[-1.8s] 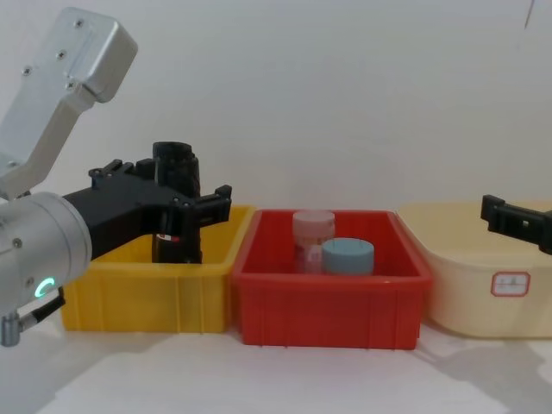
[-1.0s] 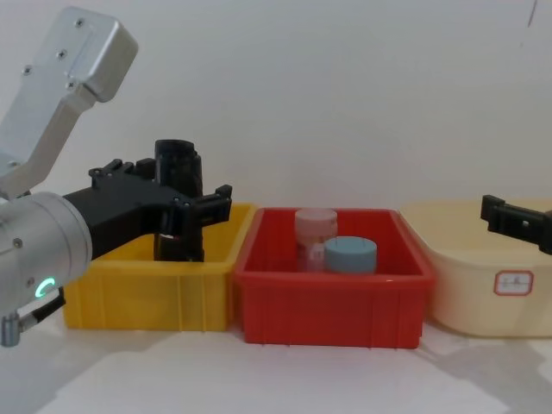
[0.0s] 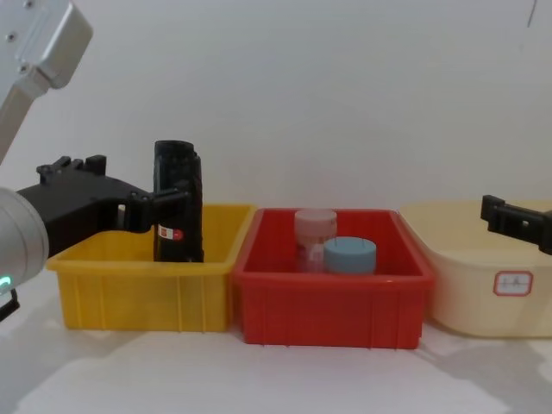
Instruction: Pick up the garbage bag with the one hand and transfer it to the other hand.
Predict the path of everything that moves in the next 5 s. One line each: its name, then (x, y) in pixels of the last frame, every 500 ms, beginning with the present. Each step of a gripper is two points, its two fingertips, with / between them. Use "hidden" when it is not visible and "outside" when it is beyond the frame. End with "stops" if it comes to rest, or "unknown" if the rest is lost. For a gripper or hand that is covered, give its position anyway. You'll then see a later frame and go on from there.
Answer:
black garbage bag roll: (179, 235) (179, 235) (179, 235) (179, 235) (179, 235) (179, 227) (179, 218) (206, 154) (258, 120) (330, 112) (398, 109)
robot's left gripper: (110, 163)/(188, 188) (124, 170)/(197, 190) (139, 159)/(209, 176) (142, 154)/(211, 171) (149, 165)/(215, 180) (163, 178)/(209, 186) (172, 172)/(201, 176) (200, 98)/(224, 103) (261, 58)/(284, 64) (342, 51)/(364, 55) (401, 49)/(423, 50)

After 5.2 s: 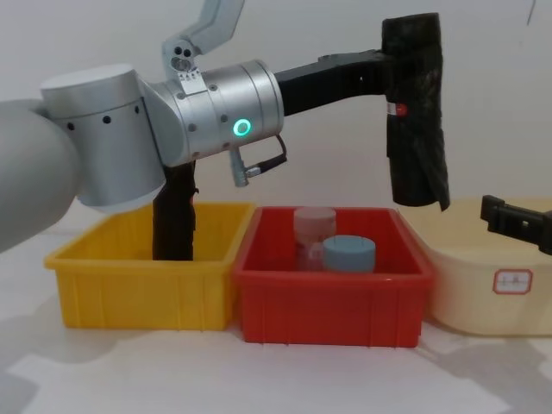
black garbage bag roll: (415, 110) (434, 111) (440, 112) (442, 112) (442, 112) (442, 112) (442, 112) (442, 112) (436, 115) (435, 116) (443, 116)
robot's left gripper: (416, 49)/(439, 50) (434, 49)/(457, 50) (439, 50)/(462, 51) (441, 50)/(464, 51) (441, 50)/(464, 51) (441, 50)/(464, 51) (441, 50)/(464, 51) (441, 50)/(464, 51) (441, 50)/(464, 51) (433, 49)/(477, 51) (424, 49)/(485, 52)
robot's right gripper: (483, 197)/outside (483, 197)/outside (467, 187)/(546, 173) (424, 193)/(502, 173) (408, 174)/(484, 157) (403, 160)/(477, 146) (391, 154)/(463, 140) (386, 153)/(448, 142) (394, 153)/(433, 148) stops

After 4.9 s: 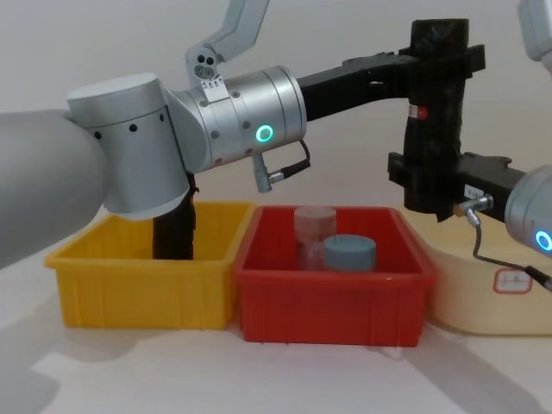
black garbage bag roll: (435, 116) (474, 115) (514, 113) (534, 202) (521, 224) (519, 224) (521, 225) stops
robot's left gripper: (424, 49)/(485, 52) (424, 49)/(485, 52) (424, 49)/(485, 52) (424, 49)/(485, 52) (403, 38)/(466, 40) (344, 9)/(411, 13) outside outside outside outside outside
robot's right gripper: (393, 154)/(432, 149) (413, 153)/(451, 151) (472, 146)/(508, 148) (528, 138)/outside (537, 106)/outside (500, 81)/outside (431, 98)/(494, 110) (375, 135)/(439, 140) (360, 175)/(424, 167) (348, 198)/(411, 182) (333, 214)/(394, 197)

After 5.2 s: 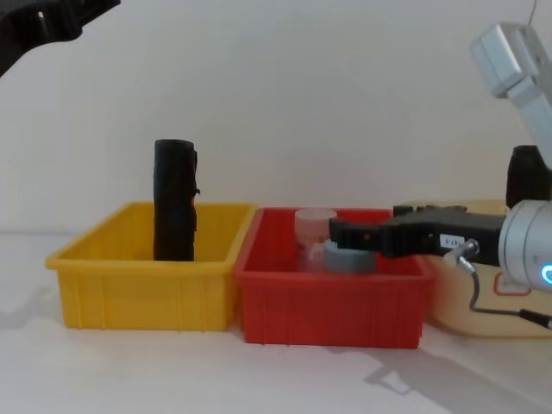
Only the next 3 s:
toothpick jar with blue lid: (349, 282) (349, 282) (349, 282) (351, 276) (353, 265) (403, 200) (453, 135)
robot's right gripper: (330, 223)/(391, 207) (323, 242)/(383, 226) (315, 252)/(375, 235) (323, 253)/(364, 242) (331, 230)/(371, 222) (371, 129)/(411, 129) (437, 97)/(478, 98)

